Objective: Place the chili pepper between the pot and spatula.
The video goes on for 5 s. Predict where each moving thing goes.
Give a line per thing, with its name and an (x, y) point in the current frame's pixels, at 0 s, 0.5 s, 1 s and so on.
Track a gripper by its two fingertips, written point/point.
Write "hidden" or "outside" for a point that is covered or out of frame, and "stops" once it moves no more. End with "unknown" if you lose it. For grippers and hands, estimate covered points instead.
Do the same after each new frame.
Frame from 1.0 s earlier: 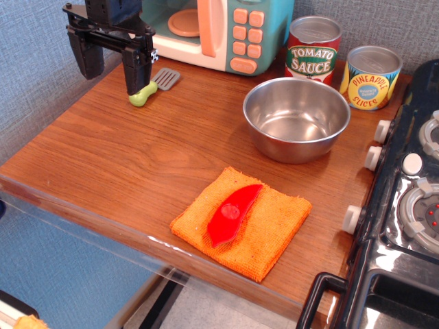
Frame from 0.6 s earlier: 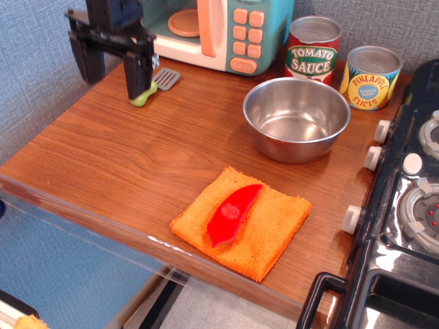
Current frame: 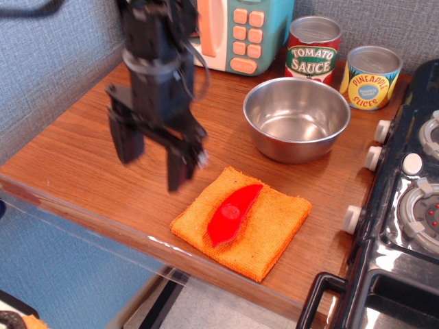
red chili pepper: (232, 214) (232, 214) (232, 214) (232, 214) (232, 214) (226, 212) (219, 201) (205, 104) (197, 75) (191, 91) (185, 108)
orange cloth: (241, 223) (241, 223) (241, 223) (241, 223) (241, 223) (233, 219) (228, 219) stops
black robot gripper: (128, 161)/(176, 189) (161, 217)/(213, 250) (176, 226)/(232, 254) (195, 217)/(250, 241) (205, 214)/(258, 236) (205, 213)/(242, 230) (202, 200)/(237, 216) (190, 104)/(221, 116) (184, 73)/(206, 86) (173, 79)/(202, 94) (163, 85)/(198, 101)

